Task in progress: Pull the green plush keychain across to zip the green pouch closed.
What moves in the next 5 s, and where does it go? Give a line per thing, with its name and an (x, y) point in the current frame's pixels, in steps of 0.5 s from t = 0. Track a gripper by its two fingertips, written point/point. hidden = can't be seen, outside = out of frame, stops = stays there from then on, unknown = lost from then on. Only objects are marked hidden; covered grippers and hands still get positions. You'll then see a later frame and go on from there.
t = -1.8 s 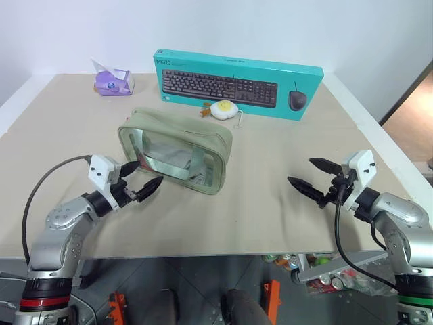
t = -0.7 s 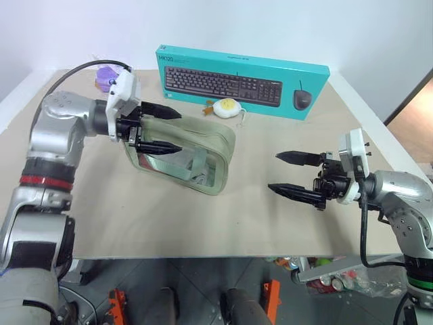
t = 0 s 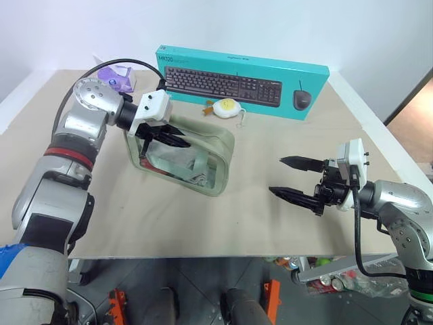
green pouch with clear window: (179, 152) (195, 153) (206, 157) (218, 160) (219, 161) (217, 161) (213, 161) (213, 161) (226, 159) (240, 158) (239, 161)
green plush keychain: hidden hidden hidden (167, 133) (166, 134) (165, 137) (162, 137) (162, 137) (169, 144) (178, 151) (179, 152)
left gripper: (185, 135)/(191, 146) (203, 136)/(207, 149) (220, 136)/(219, 154) (236, 137)/(231, 160) (221, 141)/(221, 171) (190, 160)/(202, 188) (187, 167)/(205, 195) (194, 168)/(212, 199) (195, 170)/(213, 200) (194, 169)/(212, 197) (173, 158)/(191, 179)
right gripper: (279, 160)/(269, 188) (282, 158)/(270, 186) (286, 157)/(273, 183) (290, 155)/(275, 181) (288, 153)/(273, 179) (284, 148)/(269, 177) (269, 149)/(254, 175) (266, 157)/(254, 170) (282, 153)/(274, 159) (298, 147)/(290, 152) (298, 150)/(289, 156)

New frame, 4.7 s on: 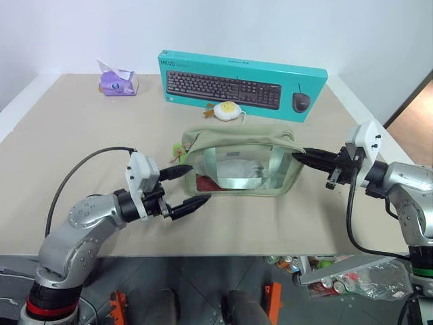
green plush keychain: (181, 152) (177, 152) (177, 152) (177, 152) (173, 135) (169, 119) (210, 91) (236, 119) (239, 127) (240, 133) (241, 136)
left gripper: (194, 167)/(212, 195) (155, 150)/(173, 166) (159, 148)/(177, 165) (168, 150)/(183, 171) (171, 139)/(180, 152) (173, 128)/(177, 133) (206, 106)/(208, 111) (227, 128)/(227, 134) (218, 129)/(222, 142) (200, 127)/(212, 148) (191, 131)/(203, 149)
right gripper: (300, 148)/(292, 154) (296, 152)/(288, 158) (296, 156)/(288, 162) stops

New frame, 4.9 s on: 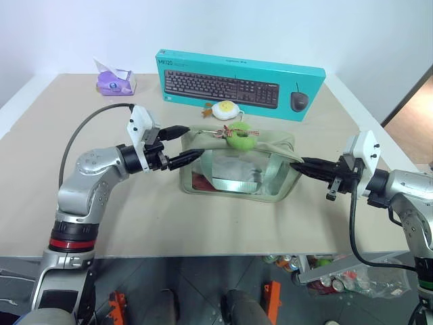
green pouch with clear window: (239, 163) (239, 163) (241, 163) (244, 164) (245, 164) (246, 164) (247, 164) (251, 163) (255, 163) stops
green plush keychain: (241, 136) (240, 133) (241, 134) (245, 135) (245, 136) (243, 131) (266, 123) (270, 108) (259, 99) (261, 100) (268, 104)
left gripper: (191, 128)/(205, 150) (194, 144)/(197, 148) (194, 144)/(197, 148) (197, 145)/(200, 149) (198, 145)/(202, 148) (199, 144)/(202, 148) (199, 144)/(203, 146) (202, 141)/(206, 144) (206, 143)/(210, 146) (204, 143)/(210, 149) (202, 142)/(210, 151)
right gripper: (298, 158)/(290, 164) (298, 158)/(290, 165) (302, 142)/(288, 170) (257, 124)/(244, 165) (246, 133)/(239, 152) (248, 134)/(244, 142) (275, 121)/(271, 129) (281, 104)/(275, 113) (270, 96)/(263, 105) (272, 97)/(266, 106) (279, 100)/(273, 108)

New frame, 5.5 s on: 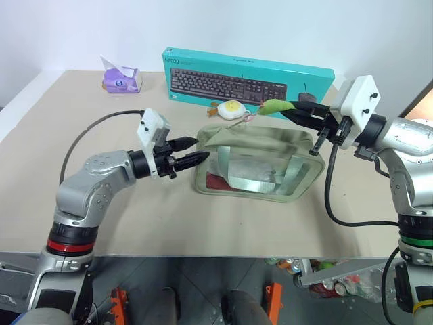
green pouch with clear window: (258, 162) (258, 162) (257, 161) (257, 160) (256, 160) (257, 160) (258, 160) (258, 159) (259, 156) (261, 152) (263, 148)
green plush keychain: (275, 107) (275, 108) (274, 108) (274, 109) (279, 111) (283, 111) (287, 110) (291, 110) (309, 113) (318, 128) (326, 143)
left gripper: (199, 140)/(210, 153) (202, 134)/(213, 150) (209, 133)/(217, 143) (216, 131)/(221, 135) (215, 133)/(219, 137) (213, 133)/(217, 136) (210, 132)/(214, 136) (207, 132)/(211, 136) (206, 132)/(210, 136) (210, 132)/(214, 136) (214, 133)/(218, 136)
right gripper: (286, 102)/(279, 111) (285, 103)/(279, 112) (285, 104)/(279, 112) (284, 105)/(278, 113) (290, 104)/(284, 113) (294, 104)/(289, 113) (299, 104)/(293, 113) (304, 105)/(298, 114) (318, 108)/(313, 117) (323, 125)/(317, 133) (327, 142)/(322, 149)

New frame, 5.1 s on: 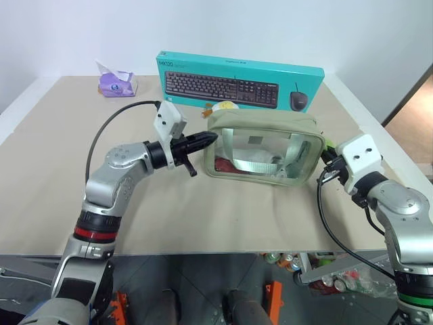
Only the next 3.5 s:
green plush keychain: (328, 146) (329, 145) (331, 146) (332, 147) (330, 154) (324, 165) (316, 175) (313, 180)
left gripper: (214, 133)/(219, 136) (213, 125)/(219, 131) (216, 127)/(224, 135) (221, 130)/(226, 133) (221, 128)/(227, 132) (217, 127)/(224, 135) (208, 119)/(222, 137) (198, 117)/(214, 138)
right gripper: (327, 146)/(323, 152) (329, 147)/(324, 153) (331, 148)/(325, 155) (332, 149)/(326, 156) (329, 156)/(322, 162) (331, 157)/(317, 165) (348, 139)/(318, 154) (354, 142)/(320, 159)

